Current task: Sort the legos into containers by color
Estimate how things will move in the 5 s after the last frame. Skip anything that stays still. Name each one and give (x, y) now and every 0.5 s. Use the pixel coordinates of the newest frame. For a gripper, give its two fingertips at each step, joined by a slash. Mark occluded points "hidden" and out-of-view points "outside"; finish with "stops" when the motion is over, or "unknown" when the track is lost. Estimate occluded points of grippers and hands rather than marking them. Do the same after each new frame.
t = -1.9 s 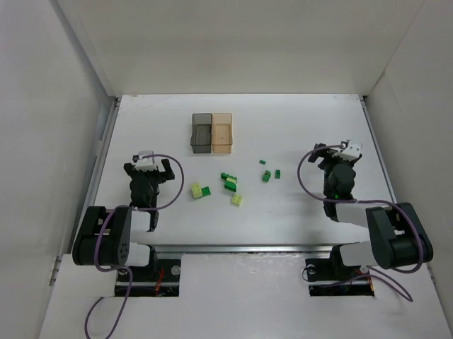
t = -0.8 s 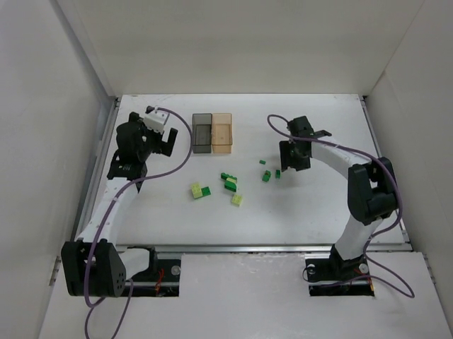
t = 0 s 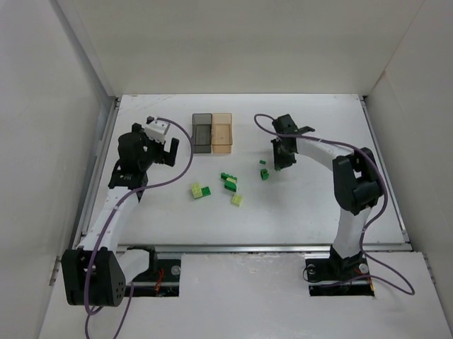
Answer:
small green brick: (278, 168) hidden (224, 143) (222, 142) (221, 142) (221, 142) (217, 143) stops
stepped green brick: (265, 174) (265, 174) (265, 174) (265, 174) (265, 174) (238, 151) (223, 144) stops
robot's left gripper: (151, 137)/(176, 147) (160, 143)/(182, 156) (161, 144)/(183, 157) (162, 147)/(184, 160) (165, 147)/(186, 161) (166, 147)/(186, 162) (166, 150)/(187, 165) (166, 151)/(187, 166) (167, 150)/(187, 165) (167, 150)/(187, 166) (169, 160)/(186, 178)
robot's right gripper: (277, 167)/(280, 167) (226, 118)/(228, 117) (217, 135)/(233, 131) (256, 161)/(273, 158) (263, 172)/(266, 172) (230, 129)/(234, 128) (219, 132)/(237, 128) (260, 148)/(274, 141) (260, 165)/(266, 159) (251, 150)/(251, 150) (221, 127)/(221, 127)

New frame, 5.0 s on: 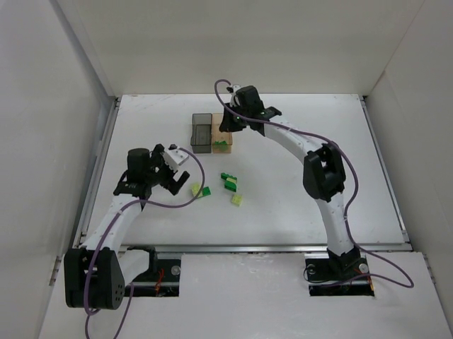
tiny green brick: hidden (229, 123) (229, 136) hidden (227, 125) (227, 125) (227, 125) hidden hidden hidden hidden
square lime brick: (237, 200) (237, 200) (237, 200) (237, 200) hidden hidden hidden hidden hidden (202, 139) (202, 137)
robot's left gripper: (169, 161)/(186, 179) (174, 160)/(189, 181) (174, 159)/(189, 180) (175, 159)/(190, 180) (175, 157)/(190, 177) (169, 161)/(189, 177) (168, 160)/(188, 177) (180, 175)/(191, 197) (179, 174)/(190, 196) (185, 172)/(194, 195) (198, 177)/(200, 200)
robot's right gripper: (220, 128)/(222, 128) (216, 130)/(232, 125) (218, 135)/(225, 133) (221, 137)/(222, 136) (232, 193)/(242, 179) (233, 210)/(243, 197) (235, 205)/(240, 199) (203, 147)/(209, 140) (199, 136)/(206, 132) (186, 138)/(204, 128) (210, 135)/(229, 124)

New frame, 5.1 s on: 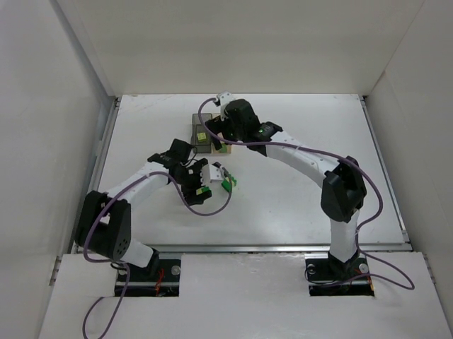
flat green plate: (205, 191) (205, 193) (205, 189) (206, 173) (216, 141) (214, 134) (215, 140) (215, 137) (222, 134) (220, 129) (219, 129)
lime brick: hidden hidden hidden hidden hidden hidden hidden hidden (205, 143) (209, 140) (222, 143)
lime brick: (198, 191) hidden (198, 191) (197, 184) hidden hidden hidden hidden (207, 142) (216, 142) (226, 145)
robot's left gripper: (201, 181)/(203, 202) (199, 181)/(202, 196) (199, 181)/(201, 191) (195, 162)/(199, 172) (203, 137)/(209, 149) (202, 132)/(209, 143) (203, 137)/(209, 148) (203, 137)/(209, 148) (197, 137)/(206, 145) (209, 135)/(214, 144) (222, 138)/(224, 149)
robot's right gripper: (213, 139)/(232, 128) (218, 149)/(236, 138) (218, 148)/(237, 137) (241, 129)/(260, 123) (214, 146)/(222, 138) (211, 145)/(213, 144) (212, 143)/(216, 139) (215, 133)/(217, 132) (212, 130)/(228, 127) (243, 132)/(253, 120) (226, 153)/(228, 139)

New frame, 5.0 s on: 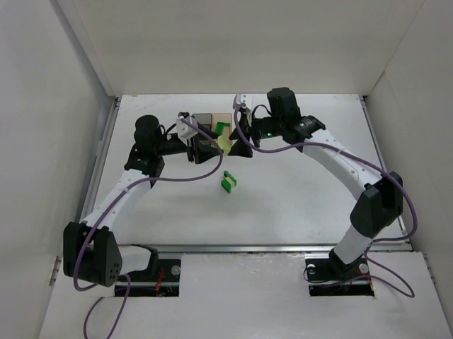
lime brick: (222, 143) (222, 143) (221, 144) (214, 141) (188, 131) (179, 136) hidden (205, 125) stops
lime brick: (226, 145) (226, 145) (224, 146) (223, 145) hidden (201, 135) stops
robot's left gripper: (221, 138)/(224, 149) (220, 137)/(222, 148) (220, 141)/(223, 152) (219, 141)/(222, 152) (184, 125)/(192, 132) (172, 131)/(182, 136) (185, 131)/(194, 135) (191, 123)/(206, 134) (187, 121)/(204, 135) (174, 152)/(194, 165) (171, 152)/(192, 164)
robot's right gripper: (226, 153)/(228, 139) (225, 161)/(227, 142) (222, 156)/(223, 143) (223, 154)/(225, 146) (218, 140)/(223, 135) (198, 134)/(212, 126) (209, 111)/(229, 102) (237, 134)/(259, 127) (230, 156)/(247, 145) (220, 170)/(234, 162) (221, 172)/(231, 168)

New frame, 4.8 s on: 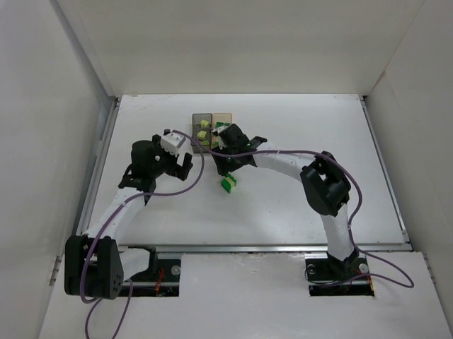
long green brick: (230, 177) (231, 178) (234, 176) (237, 165) (239, 155) hidden hidden hidden hidden hidden (227, 126)
thin lime brick: (230, 182) (230, 182) (232, 179) (235, 168) (238, 144) (241, 121) hidden (234, 121) (233, 126) (225, 128) (210, 129)
sloped green brick: (226, 186) (226, 185) (226, 182) (229, 169) (231, 144) (233, 121) (230, 121) (228, 121) (227, 126) (219, 128) (205, 129)
robot's left gripper: (172, 151)/(192, 164) (171, 152)/(192, 164) (183, 158)/(197, 171) (212, 161)/(217, 187) (214, 138)/(225, 155) (222, 118)/(230, 129) (224, 117)/(232, 125) (225, 118)/(230, 122) (226, 121)/(228, 123) (216, 123)/(219, 125) (200, 125)/(205, 128)
robot's right gripper: (220, 172)/(230, 167) (222, 175)/(230, 171) (227, 174)/(229, 173) (225, 147)/(228, 146) (245, 127)/(248, 128) (246, 102)/(250, 103) (244, 101)/(248, 102) (240, 102)/(244, 103) (241, 106)/(244, 106) (253, 115)/(256, 115) (230, 111)/(234, 111)

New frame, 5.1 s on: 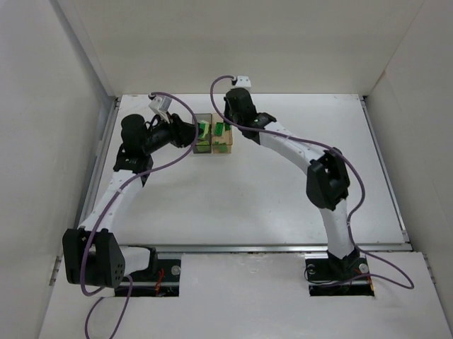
thin lime brick: (205, 130) (201, 131) (210, 119) (233, 117) (248, 121) (251, 126) (252, 128) (252, 130) (250, 127) hidden (202, 126)
sloped green brick: (200, 130) (196, 131) (205, 119) (226, 119) (242, 122) (244, 127) (243, 128) (238, 126) (229, 119) (194, 112) (186, 115)
robot's left gripper: (197, 126)/(202, 128) (191, 129)/(196, 131) (202, 118)/(205, 121) (225, 116)/(226, 125) (238, 119)/(239, 129) (241, 124)/(241, 134) (242, 126)/(242, 136) (242, 127)/(243, 137) (226, 114)/(229, 124) (189, 110)/(197, 115) (180, 116)/(188, 119)
robot's right gripper: (226, 113)/(229, 113) (213, 121)/(232, 118) (238, 120)/(253, 106) (250, 116)/(256, 108) (249, 121)/(248, 114) (254, 120)/(247, 109) (253, 123)/(244, 113) (247, 126)/(245, 123) (250, 125)/(249, 122) (200, 113)/(205, 113) (197, 121)/(204, 122)

